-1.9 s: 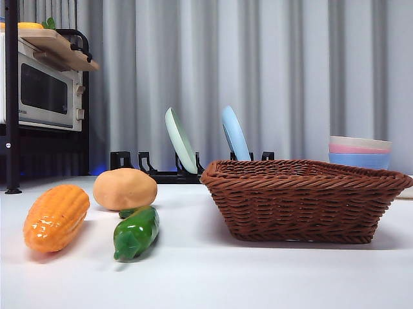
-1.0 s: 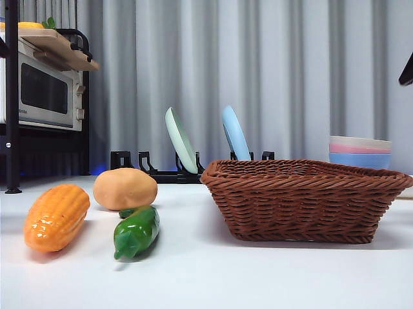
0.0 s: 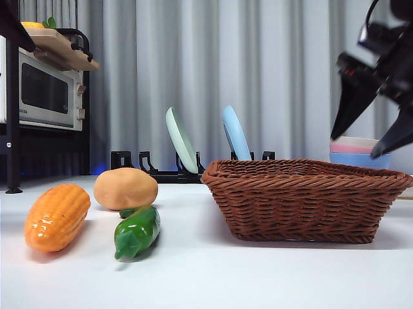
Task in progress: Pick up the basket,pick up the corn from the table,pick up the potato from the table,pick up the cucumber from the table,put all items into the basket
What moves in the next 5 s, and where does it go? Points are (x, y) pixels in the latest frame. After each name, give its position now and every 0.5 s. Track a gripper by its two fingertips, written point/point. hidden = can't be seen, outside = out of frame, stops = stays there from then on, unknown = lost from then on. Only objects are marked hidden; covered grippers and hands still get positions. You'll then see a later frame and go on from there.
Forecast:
brown wicker basket: (306, 200) (312, 198) (321, 124) (321, 100) (321, 101) (321, 102) (319, 103) (296, 125) (264, 103) (266, 91) (268, 85)
tan potato: (125, 189) (125, 189) (125, 189) (125, 189) (125, 189) (125, 189) (126, 182) hidden (250, 53) (261, 70) (262, 69)
left gripper: (1, 75)/(34, 50) (1, 76)/(33, 52) (55, 83)/(98, 52) (103, 166)/(149, 162) (113, 162)/(145, 165) (121, 168)/(136, 175) (124, 192)/(135, 202) outside (225, 62)/(279, 70) (226, 76)/(295, 75) outside
right gripper: (332, 139)/(372, 157) (336, 184)/(349, 184) (345, 97)/(356, 94) (350, 73)/(361, 69) (350, 73)/(361, 69) (351, 73)/(362, 70) (349, 75)/(360, 71) (321, 102)/(332, 100) (301, 83)/(312, 83) (304, 69)/(315, 69) (307, 63)/(318, 64)

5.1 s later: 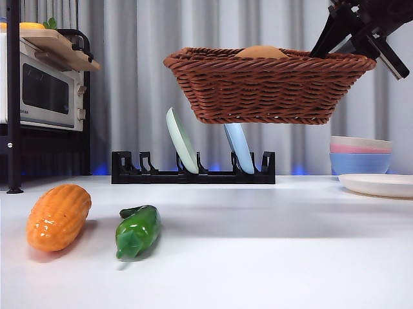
brown wicker basket: (268, 84) (276, 86) (278, 87) (280, 90) (281, 90) (256, 93) (239, 97) (241, 95) (263, 91) (281, 88) (288, 85)
tan potato: (262, 68) (270, 71) (271, 72) (272, 74) (272, 75) (248, 77) (232, 78) (244, 77) (267, 79) (284, 78) (291, 76)
orange corn cob: (57, 218) (57, 218) (57, 218) (56, 185) (55, 35) hidden (194, 53) (195, 78) (220, 83) (240, 82) (248, 79)
left gripper: outside outside (1, 136)/(87, 145) (27, 187)/(96, 184) (16, 23)/(65, 29) outside (182, 57)/(214, 58) outside outside (92, 171)/(161, 159) (105, 208)/(173, 206)
right gripper: (308, 62)/(319, 63) (314, 64)/(325, 65) (315, 65)/(326, 66) (316, 67)/(327, 68) (316, 68)/(327, 68) (291, 68)/(302, 68) (277, 68)/(289, 68) (278, 68)/(290, 69) (299, 70)/(310, 70) (316, 70)/(326, 70) (323, 68)/(333, 68)

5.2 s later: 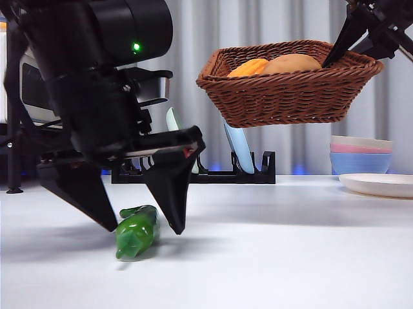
brown wicker basket: (288, 84) (288, 84) (288, 84) (277, 82) (244, 79) (228, 80) (231, 141) (224, 195) (224, 200) stops
tan potato: (292, 75) (292, 75) (292, 75) (281, 73) (249, 68) (238, 66) (245, 124) (244, 180) (244, 186) stops
orange corn cob: (248, 77) (248, 77) (248, 77) (236, 75) (202, 70) (185, 70) (181, 133) (179, 185) (179, 189) stops
glossy green cucumber: (137, 232) (109, 208) (62, 147) hidden hidden (209, 49) (206, 124) hidden hidden hidden hidden
left gripper: (113, 230)/(179, 234) (107, 206)/(143, 212) (73, 155)/(99, 165) outside outside (222, 26)/(255, 5) outside outside outside outside outside
right gripper: (323, 66)/(333, 66) (323, 66)/(333, 66) (323, 66)/(333, 66) (312, 64)/(323, 64) (283, 58)/(294, 58) (271, 54)/(282, 55) (273, 108)/(284, 110) (273, 166)/(286, 167) (314, 98)/(326, 100) (360, 15)/(371, 19) outside

